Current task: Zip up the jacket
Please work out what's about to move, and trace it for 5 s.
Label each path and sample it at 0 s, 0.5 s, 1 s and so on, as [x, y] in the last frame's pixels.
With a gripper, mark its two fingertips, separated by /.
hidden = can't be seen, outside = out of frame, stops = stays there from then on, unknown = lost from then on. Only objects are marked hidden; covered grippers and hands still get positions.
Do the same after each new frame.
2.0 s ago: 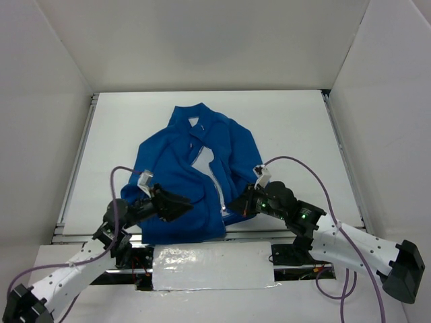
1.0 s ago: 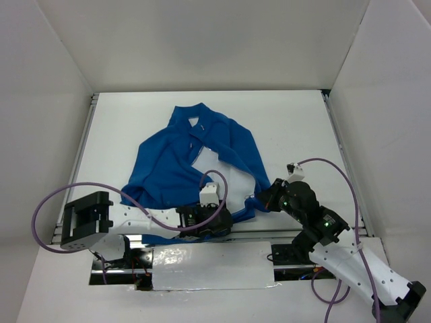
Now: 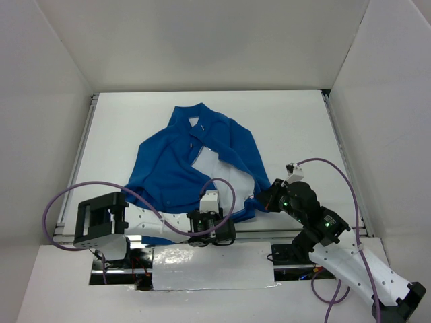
robot's left gripper: [208, 227]/[219, 227] [213, 227]/[213, 227] [207, 208]/[207, 208] [209, 196]/[209, 196] [209, 198]/[209, 198] [213, 200]/[213, 200] [213, 200]/[213, 200] [214, 201]/[214, 201] [215, 202]/[215, 202] [215, 203]/[215, 203] [212, 206]/[212, 206]
robot's right gripper: [257, 196]/[257, 196] [256, 197]/[256, 197] [242, 204]/[242, 204] [223, 206]/[223, 206] [222, 208]/[222, 208] [222, 207]/[222, 207] [224, 205]/[224, 205] [224, 205]/[224, 205] [224, 204]/[224, 204] [224, 201]/[224, 201] [220, 205]/[220, 205]

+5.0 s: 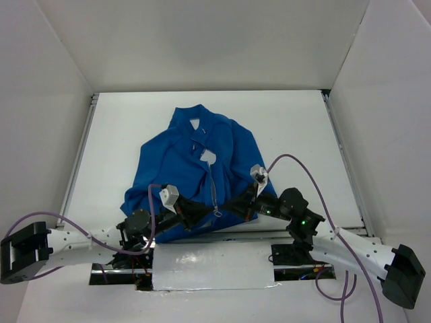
robot's right gripper: [220, 205]/[220, 205] [218, 207]/[218, 207] [218, 201]/[218, 201] [217, 201]/[220, 199] [218, 201]/[225, 194] [221, 208]/[228, 198] [220, 226]/[226, 218] [217, 222]/[222, 215] [214, 223]/[217, 218] [215, 219]/[215, 219] [216, 219]/[216, 219]

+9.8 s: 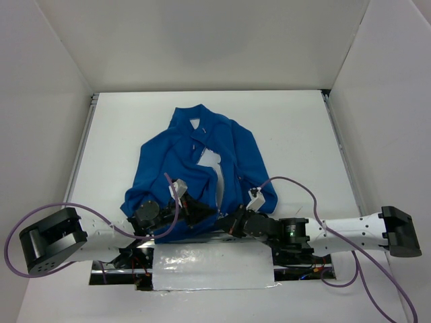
blue zip jacket: [197, 176] [197, 176] [197, 176] [197, 176] [198, 176] [199, 176] [210, 163] [216, 157] [216, 159] stops
robot's left gripper: [215, 209]/[215, 209] [216, 209]/[216, 209] [218, 209]/[218, 209] [218, 209]/[218, 209] [219, 211]/[219, 211] [217, 208]/[217, 208] [209, 208]/[209, 208] [205, 205]/[205, 205] [195, 207]/[205, 211] [167, 193]/[185, 191] [116, 171]/[141, 165]
robot's right gripper: [216, 222]/[216, 222] [217, 220]/[217, 220] [216, 214]/[216, 214] [213, 211]/[213, 211] [214, 197]/[214, 197] [201, 126]/[201, 126] [218, 75]/[218, 75] [230, 67]/[230, 67] [232, 52]/[238, 62] [273, 61]/[290, 73] [295, 147]/[317, 149]

